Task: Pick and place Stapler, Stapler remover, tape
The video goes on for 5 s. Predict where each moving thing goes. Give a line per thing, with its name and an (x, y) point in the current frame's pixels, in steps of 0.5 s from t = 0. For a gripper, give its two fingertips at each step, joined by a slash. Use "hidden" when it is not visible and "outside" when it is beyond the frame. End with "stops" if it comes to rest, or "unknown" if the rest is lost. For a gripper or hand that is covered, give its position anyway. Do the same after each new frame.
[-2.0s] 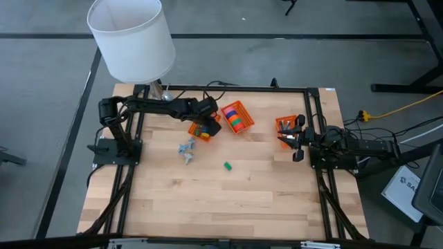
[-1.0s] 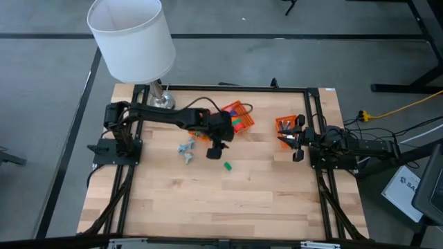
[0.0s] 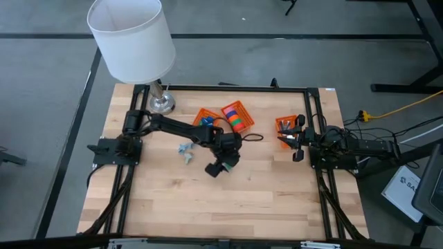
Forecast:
small green stapler: (228, 166) hidden hidden hidden hidden hidden hidden hidden hidden (202, 122) (202, 122)
robot's left gripper: (234, 164)/(228, 172) (230, 164)/(224, 170) (229, 165)/(227, 167) (228, 148)/(227, 151) (230, 127)/(228, 130) (226, 114)/(226, 117) (211, 115)/(211, 118) (202, 117)/(202, 121) (205, 115)/(206, 121) (215, 111)/(216, 117) (217, 116)/(218, 122)

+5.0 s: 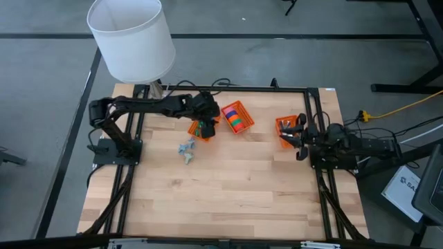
orange basket of staple removers: (289, 131) (290, 131) (291, 131) (291, 131) (291, 131) (282, 137) (271, 144) (260, 151) (242, 158) (232, 160) (230, 160)
robot's right gripper: (279, 136)/(280, 131) (277, 133)/(278, 128) (283, 126)/(286, 124) (283, 135)/(286, 133) (284, 137)/(288, 136) (274, 146)/(278, 144) (259, 158)/(262, 156) (250, 163)/(252, 160) (236, 172)/(237, 169) (227, 174)/(228, 170) (228, 171)/(227, 167)

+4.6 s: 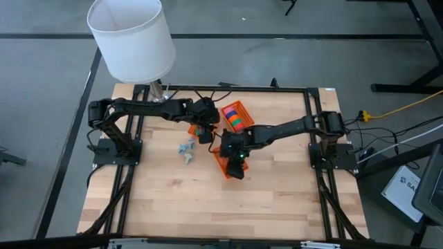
pale green staple remover: (188, 158) (188, 158) (188, 158) (188, 158) (188, 158) (188, 158) (188, 158) (188, 158) (188, 158) (188, 158) (197, 164)
robot's left gripper: (216, 124)/(217, 128) (216, 124)/(217, 128) (213, 125)/(213, 129) (208, 124)/(209, 128) (199, 129)/(200, 133) (195, 131)/(196, 136) (192, 141)/(192, 146) (183, 150)/(182, 155) stops
robot's right gripper: (226, 174)/(226, 170) (231, 167)/(229, 162) (263, 164)/(261, 159) (275, 157)/(273, 152) (278, 150)/(278, 144) (277, 140)/(277, 135) stops

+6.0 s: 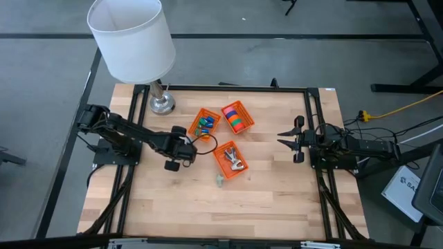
robot's left gripper: (182, 146)/(181, 150) (181, 146)/(180, 148) (179, 146)/(179, 146) (198, 150)/(198, 150) (214, 148)/(214, 148) (220, 149)/(220, 149) (229, 150)/(229, 150) (232, 145)/(232, 146) (227, 141)/(227, 145) (208, 136)/(209, 140) (194, 144)/(194, 148)

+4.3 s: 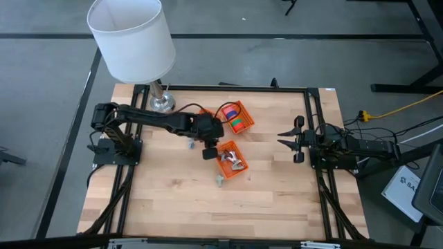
grey-blue staple remover: (191, 143) (191, 143) hidden hidden hidden hidden hidden hidden hidden hidden (229, 164)
robot's left gripper: (219, 137)/(219, 141) (197, 142)/(198, 146) (194, 140)/(194, 144) (194, 139)/(195, 143) (194, 140)/(194, 140) (201, 152)/(201, 152) (208, 153)/(208, 153) (217, 150)/(217, 150) (231, 147)/(231, 147) (239, 158)/(239, 158) (240, 158)/(240, 158)

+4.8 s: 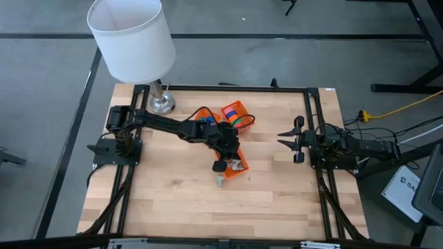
robot's left gripper: (240, 159)/(240, 159) (240, 157)/(239, 159) (235, 158)/(234, 162) (217, 172)/(217, 176) (215, 176)/(215, 180) (217, 179)/(218, 184) (215, 179)/(216, 184) (213, 179)/(214, 184) (216, 179)/(217, 184) (219, 177)/(219, 182) (219, 180)/(219, 181)

